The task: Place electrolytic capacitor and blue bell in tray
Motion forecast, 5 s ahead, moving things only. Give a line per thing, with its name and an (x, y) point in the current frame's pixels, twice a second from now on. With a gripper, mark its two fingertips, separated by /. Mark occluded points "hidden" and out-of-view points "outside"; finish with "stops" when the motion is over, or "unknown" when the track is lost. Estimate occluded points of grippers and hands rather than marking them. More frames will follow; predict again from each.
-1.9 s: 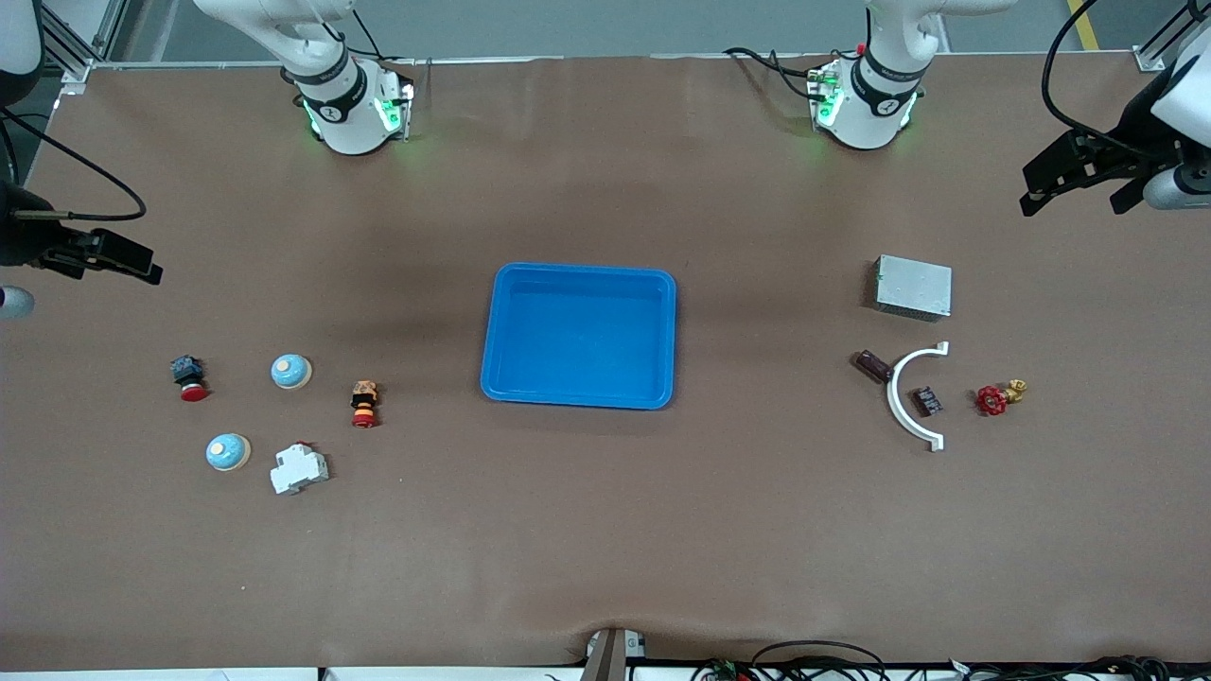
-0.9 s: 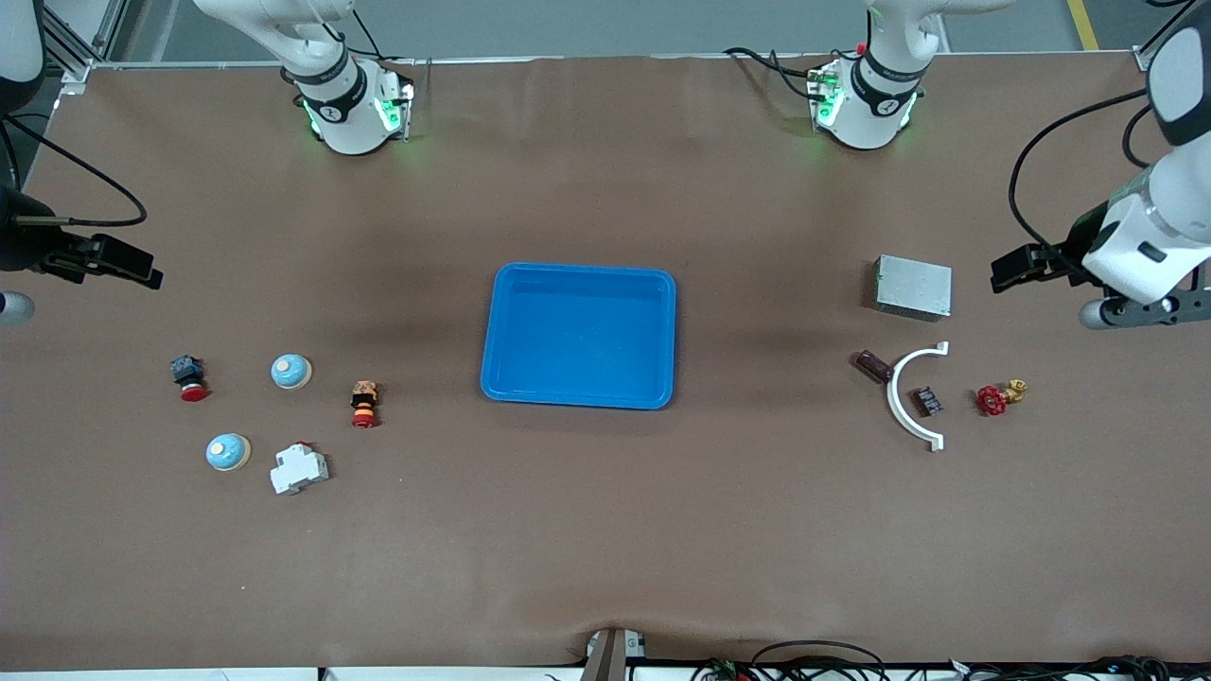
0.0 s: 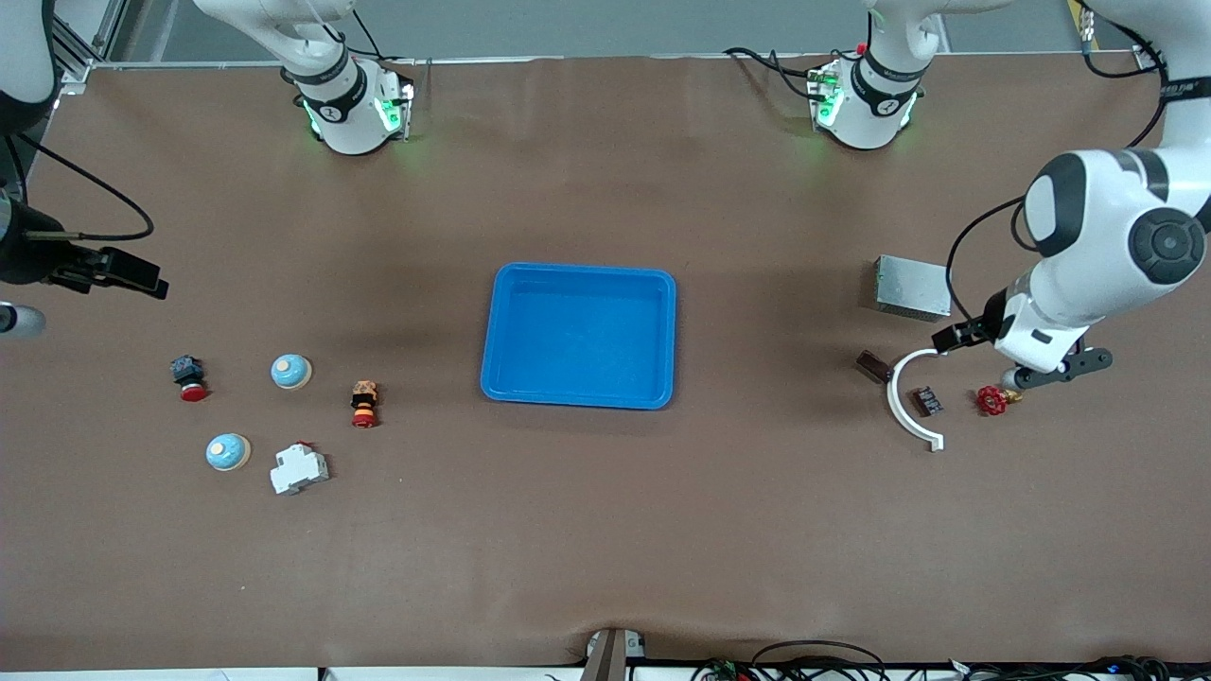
small black capacitor: (927, 401) (927, 401) (927, 401) (929, 401) (937, 395) (882, 371) (766, 350) (688, 340) (636, 332) stops
light blue bell: (290, 371) (290, 371) (290, 371) (290, 371) (290, 371) (290, 371) (290, 371) (290, 371) (294, 366) (309, 350) (352, 329)
robot's left gripper: (939, 347)/(988, 334) (933, 380)/(970, 368) (918, 402)/(948, 392) (915, 406)/(938, 398) (929, 401)/(945, 395) (879, 378)/(896, 371) (767, 357)/(781, 347) (671, 331)/(683, 319) (635, 333)/(646, 320) (627, 338)/(646, 313) (665, 365)/(689, 321)
robot's right gripper: (94, 287)/(164, 292) (147, 334)/(209, 339) (187, 361)/(243, 367) (216, 365)/(267, 371) (238, 366)/(287, 370) (250, 378)/(298, 383) (262, 374)/(309, 378) (267, 367)/(313, 371) (276, 368)/(308, 370) (272, 359)/(305, 361) (338, 320)/(374, 329)

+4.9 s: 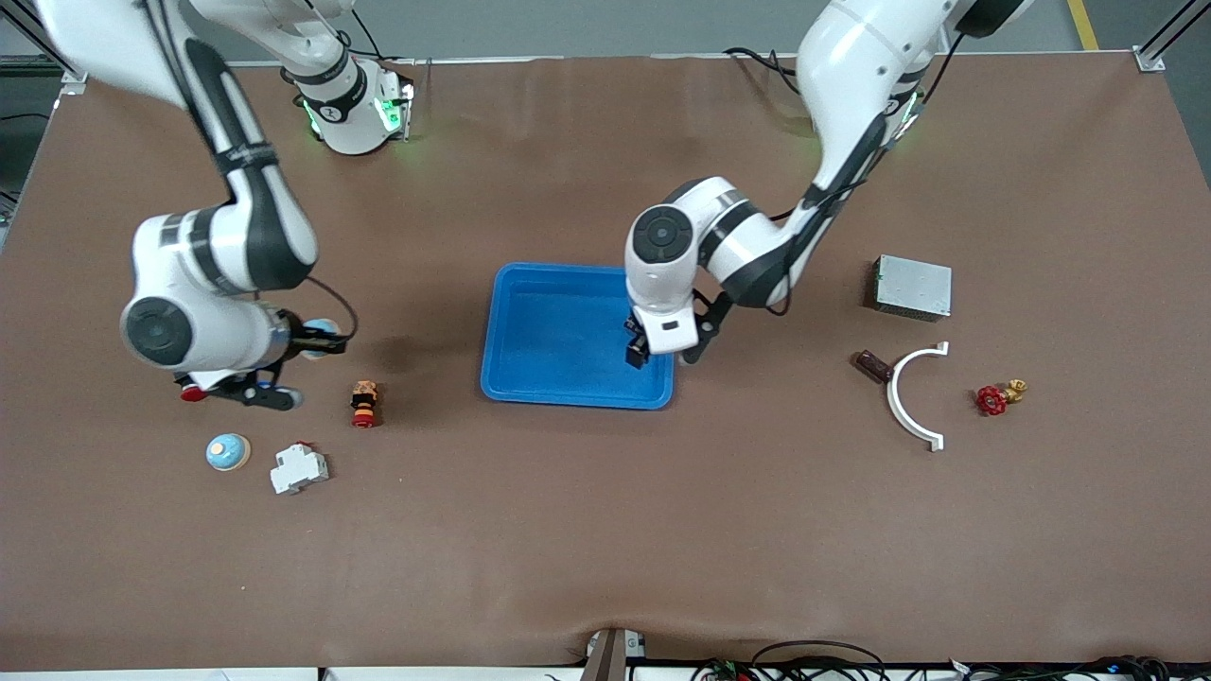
light blue bell: (320, 339) (425, 314) (491, 314) (523, 314) (529, 310) (536, 306) stops
robot's left gripper: (643, 358)/(668, 317) (753, 380)/(778, 331) (834, 381)/(863, 336) (858, 385)/(886, 344) (857, 390)/(884, 353) (868, 378)/(879, 365) (855, 397)/(865, 383) (769, 401)/(778, 386) (677, 398)/(685, 383) (630, 377)/(639, 362) (631, 375)/(640, 361)
robot's right gripper: (307, 331)/(343, 339) (413, 301)/(448, 313) (481, 306)/(513, 320) (513, 301)/(544, 313) (524, 294)/(554, 306) (525, 294)/(554, 305) (526, 291)/(558, 303) (520, 286)/(566, 301) (418, 306)/(476, 308) (290, 358)/(347, 339) (179, 419)/(233, 384)

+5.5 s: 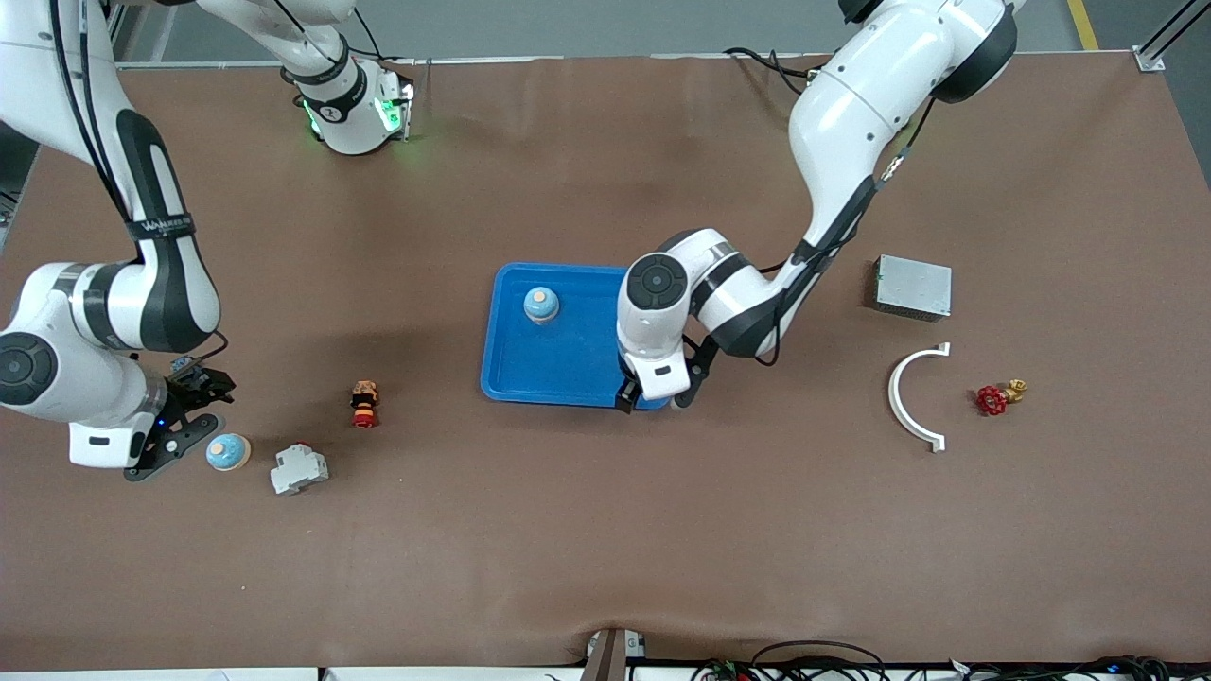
light blue bell: (227, 452) (227, 452) (227, 452) (227, 452) (227, 452) (227, 452) hidden hidden hidden (358, 386) (429, 380)
robot's left gripper: (629, 403)/(649, 365) (710, 428)/(742, 380) (855, 415)/(906, 372) (974, 360)/(1042, 329) (1036, 301)/(1116, 284) (1055, 250)/(1141, 240) (1037, 238)/(1121, 231) (1028, 238)/(1111, 232) (1028, 237)/(1111, 231) (1025, 238)/(1107, 232) (1034, 239)/(1118, 233)
robot's right gripper: (177, 436)/(227, 400) (189, 440)/(234, 406) (194, 458)/(239, 422) (205, 458)/(248, 423) (210, 462)/(252, 427) (213, 464)/(255, 429) (221, 463)/(251, 437) (226, 460)/(255, 435) (255, 430)/(287, 410) (324, 396)/(362, 386) (427, 371)/(466, 371)

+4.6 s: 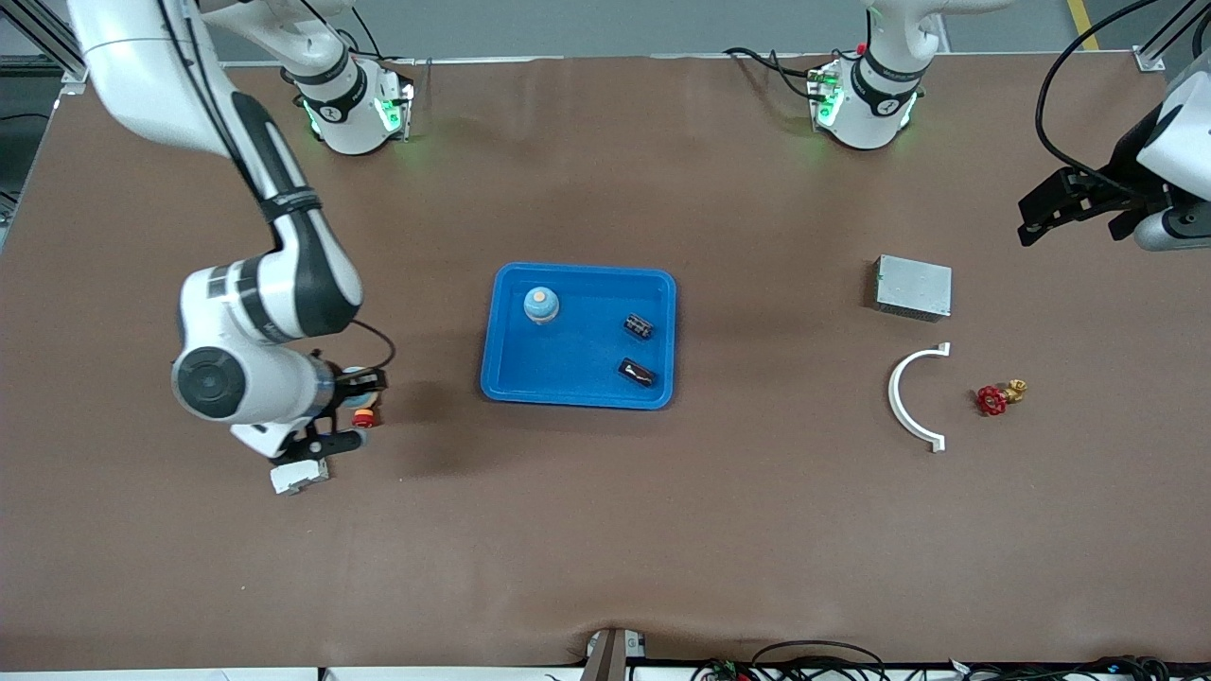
light blue bell: (358, 386) (442, 378) (490, 375) hidden hidden hidden hidden hidden (528, 359) stops
robot's right gripper: (342, 392)/(381, 384) (439, 370)/(477, 371) (482, 369)/(519, 371) (503, 356)/(539, 356) (505, 356)/(540, 356) (511, 357)/(545, 356) (511, 357)/(545, 357) (500, 356)/(548, 356) (453, 306)/(511, 306) (299, 261)/(368, 255) (160, 277)/(229, 271)

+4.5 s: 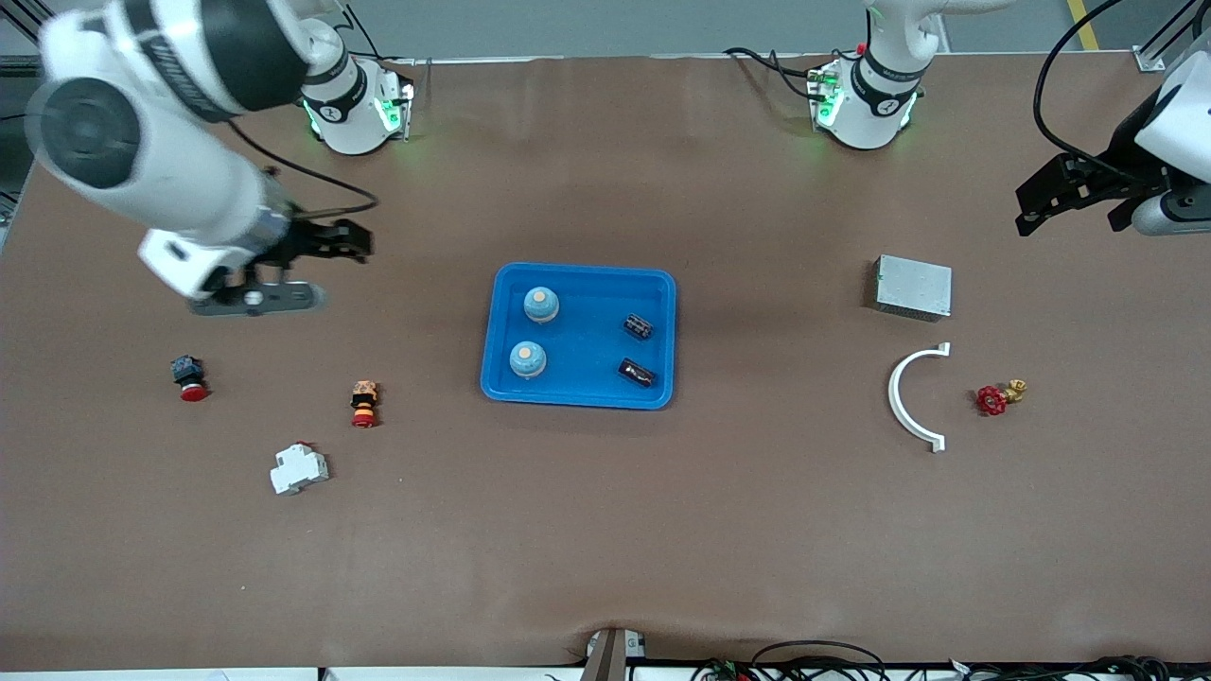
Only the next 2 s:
robot's right gripper: (296, 261)/(365, 255) (158, 277)/(228, 271) (127, 275)/(196, 272) (79, 278)/(153, 278) (78, 288)/(150, 289)

